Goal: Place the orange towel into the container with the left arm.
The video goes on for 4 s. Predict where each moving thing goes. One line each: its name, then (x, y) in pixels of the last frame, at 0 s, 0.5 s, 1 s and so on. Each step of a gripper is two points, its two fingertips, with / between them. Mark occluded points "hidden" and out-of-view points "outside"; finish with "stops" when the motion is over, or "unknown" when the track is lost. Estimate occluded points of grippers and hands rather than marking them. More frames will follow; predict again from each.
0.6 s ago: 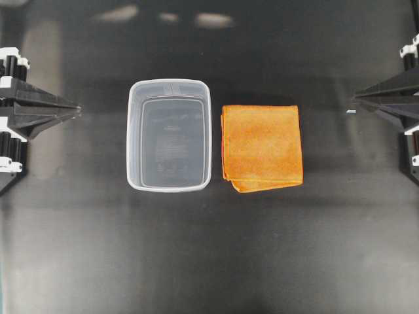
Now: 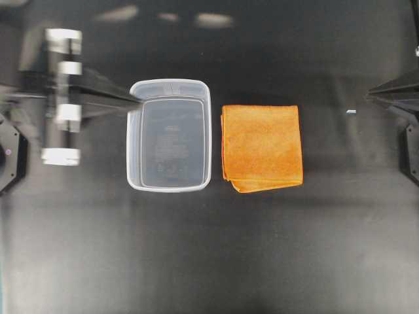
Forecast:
orange towel: (263, 148) (263, 148) (263, 148) (263, 148) (256, 143) (250, 139) (244, 134) (213, 136) (182, 138)
left gripper: (143, 101)/(141, 107) (178, 108)/(176, 121) (213, 115)/(210, 135) (247, 122)/(245, 149) (237, 123)/(235, 143) (227, 124)/(226, 138) (217, 126)/(216, 132) (189, 126)/(187, 133) (160, 127)/(159, 133)
right gripper: (368, 92)/(367, 97) outside outside outside outside outside outside outside (395, 75)/(401, 118)

